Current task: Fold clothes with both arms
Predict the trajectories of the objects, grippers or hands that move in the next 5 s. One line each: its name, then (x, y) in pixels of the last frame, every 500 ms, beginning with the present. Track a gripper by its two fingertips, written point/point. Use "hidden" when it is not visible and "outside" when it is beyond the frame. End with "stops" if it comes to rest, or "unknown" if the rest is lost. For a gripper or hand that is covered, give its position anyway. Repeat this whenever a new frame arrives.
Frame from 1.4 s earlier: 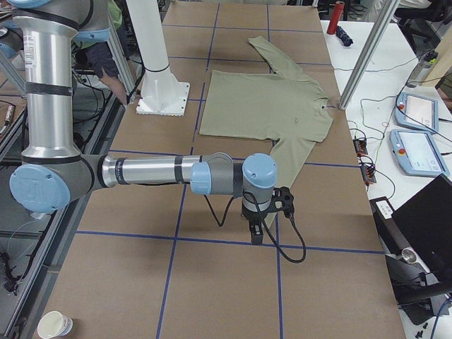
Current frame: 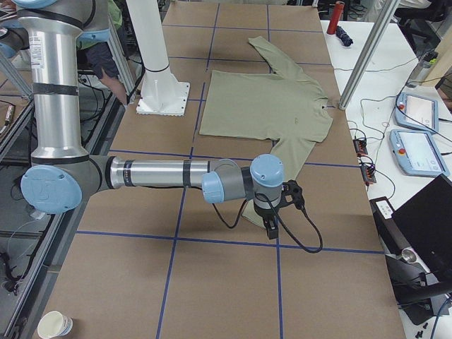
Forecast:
robot's right gripper: (262, 211)/(270, 234) (267, 206)/(270, 228) (269, 207)/(270, 226) (268, 213)/(269, 230) (267, 216)/(268, 232) (267, 217)/(268, 231) (266, 217)/(267, 230) (266, 217)/(267, 230) (268, 221)/(268, 221) (276, 198)/(276, 198) (288, 145)/(288, 146)

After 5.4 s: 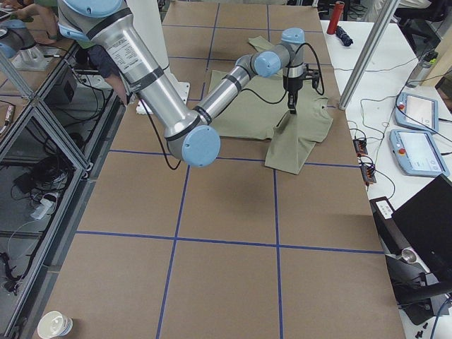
robot's left gripper: outside outside outside outside outside outside (273, 14)/(269, 19) (257, 28)/(255, 34) (252, 36)/(248, 42) (250, 37)/(247, 43) (249, 39)/(247, 42)
robot's right gripper: (293, 115)/(292, 115) (311, 78)/(310, 78) (298, 68)/(298, 68) (289, 67)/(289, 67) (290, 62)/(290, 65) (297, 65)/(295, 73) (316, 94)/(318, 105) (320, 119)/(324, 133) stops

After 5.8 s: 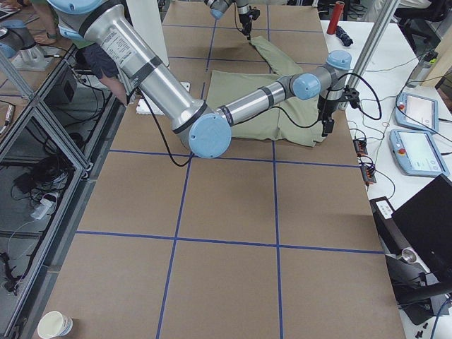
robot's left gripper: (249, 41)/(249, 41) (264, 36)/(264, 36) (286, 34)/(286, 34) (298, 49)/(298, 49) (294, 84)/(294, 84) (284, 105)/(284, 105) (280, 105)/(279, 109) (289, 82)/(285, 88) (302, 56)/(296, 62) (304, 41)/(296, 46) (304, 40)/(296, 45)
robot's right gripper: (320, 121)/(324, 136) (318, 126)/(322, 141) (320, 134)/(325, 150) (323, 138)/(328, 155) (323, 139)/(328, 155) (323, 139)/(328, 155) (321, 139)/(326, 155) (315, 128)/(319, 143) (303, 109)/(306, 121) (283, 95)/(286, 104) (277, 101)/(280, 106)

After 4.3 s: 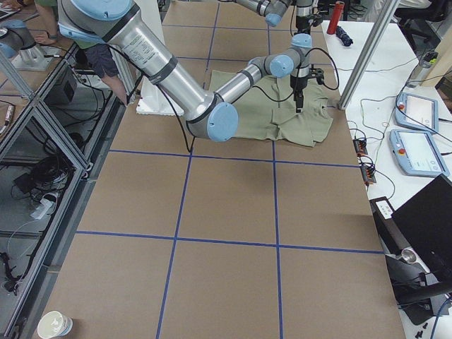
robot's right gripper: (291, 98)/(293, 108) (278, 97)/(281, 104) (279, 104)/(282, 109) (277, 105)/(280, 110) (276, 106)/(278, 110) (275, 108)/(277, 111) (275, 110)/(275, 110) (279, 110)/(279, 110) (293, 117)/(293, 117) (300, 123)/(300, 124) (302, 128)/(302, 128)

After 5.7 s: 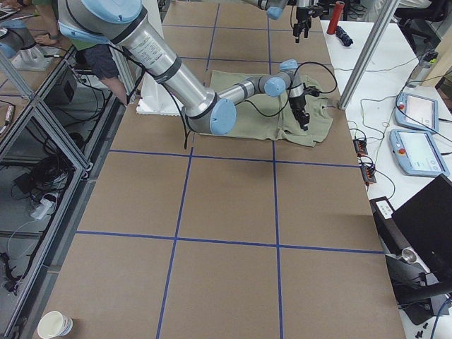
robot's left gripper: (305, 40)/(297, 44) (298, 40)/(293, 45) (271, 45)/(267, 50) (244, 49)/(242, 52) (228, 60)/(228, 62) (220, 67)/(220, 69) (217, 69)/(218, 72) (216, 71)/(217, 74) (214, 72)/(214, 75) stops
robot's right gripper: (303, 129)/(306, 130) (298, 114)/(301, 125) (271, 106)/(267, 121) (239, 101)/(232, 116) (230, 104)/(223, 120) (230, 105)/(223, 120) (230, 104)/(223, 119) (230, 104)/(223, 119) (230, 104)/(222, 119) (230, 104)/(222, 120) (229, 108)/(221, 123)

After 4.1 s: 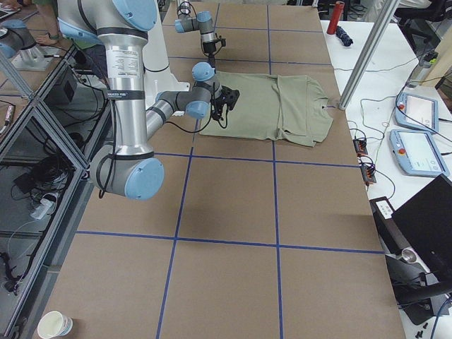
olive green long-sleeve shirt: (267, 107) (267, 107) (267, 107) (266, 107) (266, 106) (266, 106) (266, 106) (266, 106) (263, 105) (255, 100) (252, 98)
robot's left gripper: (214, 73)/(214, 75) (214, 75)/(214, 75) (213, 73)/(213, 73) (215, 68)/(215, 68) (215, 66)/(215, 66) (215, 66)/(215, 66) (215, 67)/(215, 67) (215, 67)/(215, 67) (214, 65)/(214, 65) (201, 41)/(201, 41) (225, 45)/(225, 45)
robot's right gripper: (230, 104)/(222, 119) (230, 104)/(222, 120) (229, 111)/(220, 125) (223, 116)/(213, 130) (214, 125)/(204, 136) (209, 127)/(201, 137) (207, 126)/(200, 134) (203, 131)/(203, 131) (201, 127)/(201, 127) (196, 102)/(195, 103) (217, 90)/(217, 90)

